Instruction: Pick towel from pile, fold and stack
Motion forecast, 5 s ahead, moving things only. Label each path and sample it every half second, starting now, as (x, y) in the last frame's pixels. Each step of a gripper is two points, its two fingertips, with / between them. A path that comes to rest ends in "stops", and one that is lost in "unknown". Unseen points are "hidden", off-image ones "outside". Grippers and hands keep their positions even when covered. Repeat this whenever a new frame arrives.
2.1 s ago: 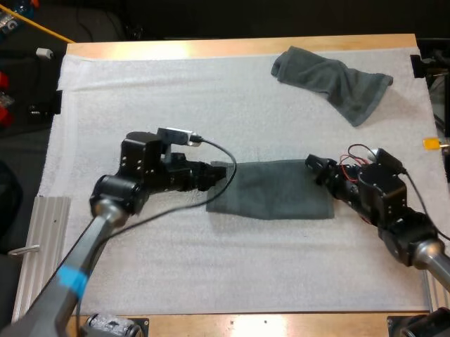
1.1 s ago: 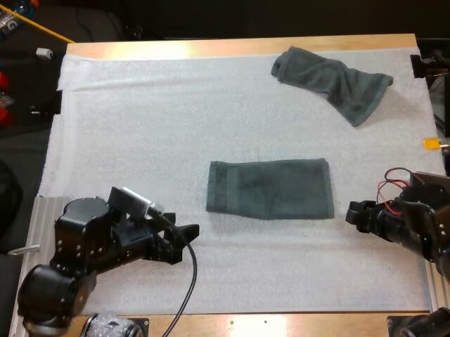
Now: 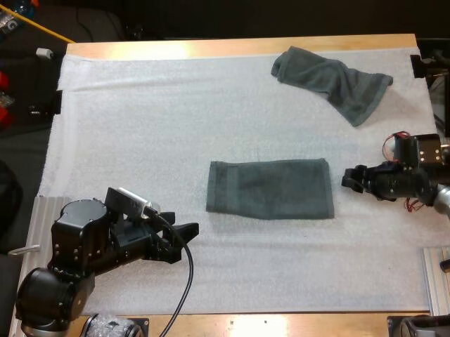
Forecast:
folded gray-green towel: (271, 190) (271, 190) (271, 190) (274, 191) (304, 194) (318, 196) (307, 197) (300, 197) (300, 197) (299, 198) (297, 199)
robot's right gripper: (346, 182)/(369, 180) (330, 185)/(347, 187) (307, 188)/(324, 190) (308, 191)/(316, 193) (354, 195)/(355, 195) (367, 189)/(368, 188) (311, 193)/(312, 192) (297, 193)/(302, 192) (284, 189)/(313, 186) (264, 201)/(291, 198) (247, 211)/(273, 206)

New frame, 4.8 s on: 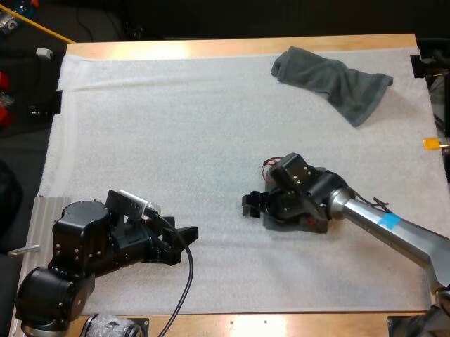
robot's left gripper: (177, 222)/(197, 227) (177, 222)/(197, 227) (176, 221)/(197, 227) (176, 221)/(197, 227) (190, 204)/(211, 205) (236, 195)/(256, 194) (253, 191)/(272, 186) (260, 198)/(277, 192) (259, 193)/(276, 184) (257, 198)/(281, 188) (270, 200)/(295, 190)
robot's right gripper: (247, 211)/(273, 206) (255, 204)/(283, 197) (289, 211)/(319, 200) (328, 228)/(360, 214) (336, 226)/(370, 212) (342, 228)/(377, 213) (347, 236)/(382, 221) (347, 235)/(383, 220) (348, 235)/(383, 220) (348, 235)/(384, 220) (350, 238)/(386, 223)

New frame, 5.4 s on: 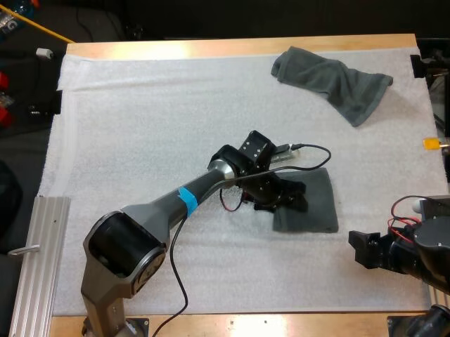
folded gray-green towel: (304, 201) (296, 204) (209, 200) (175, 195) (142, 189) (115, 185) stops
robot's left gripper: (292, 211)/(316, 203) (288, 208)/(290, 208) (196, 196)/(198, 196) (129, 181)/(132, 181) (105, 180)/(108, 179) (86, 174)/(118, 170) (104, 185)/(134, 178) (108, 196)/(137, 189) (99, 158)/(130, 151) (100, 160)/(134, 154) (110, 169)/(146, 167)
robot's right gripper: (350, 238)/(386, 223) (350, 238)/(386, 223) (350, 238)/(386, 223) (350, 238)/(386, 223) (350, 238)/(386, 223) (350, 238)/(386, 223) (350, 238)/(386, 223) (350, 238)/(386, 223) (351, 232)/(388, 215) (336, 211)/(372, 193) (380, 184)/(421, 173)

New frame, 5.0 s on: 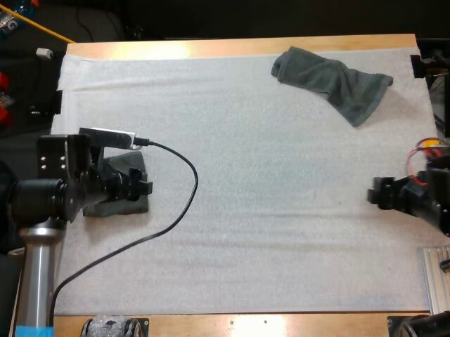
robot's left gripper: (110, 169)/(146, 167) (103, 182)/(140, 180) (87, 204)/(127, 205) (61, 259)/(108, 265) (61, 312)/(108, 322) (68, 312)/(113, 321) (88, 259)/(129, 265) (102, 245)/(139, 250) stops
robot's right gripper: (380, 184)/(421, 173) (414, 185)/outside (437, 217)/outside outside outside (448, 272)/outside (432, 243)/outside (416, 241)/outside stops

